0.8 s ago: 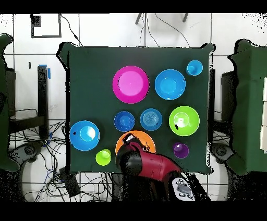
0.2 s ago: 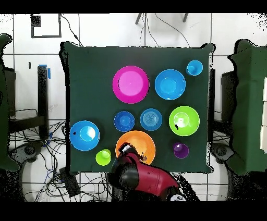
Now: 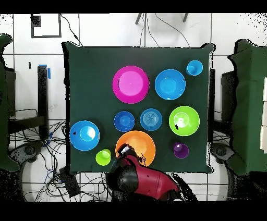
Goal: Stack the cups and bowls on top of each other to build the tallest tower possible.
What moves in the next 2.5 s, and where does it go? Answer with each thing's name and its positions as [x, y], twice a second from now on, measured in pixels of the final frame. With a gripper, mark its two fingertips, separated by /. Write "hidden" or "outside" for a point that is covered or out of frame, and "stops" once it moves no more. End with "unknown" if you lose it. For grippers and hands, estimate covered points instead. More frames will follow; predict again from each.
gripper: [133, 147]/[133, 147] [124, 148]/[124, 148] [111, 150]/[111, 150] [105, 156]/[105, 156] [110, 158]/[110, 158] [110, 157]/[110, 157]

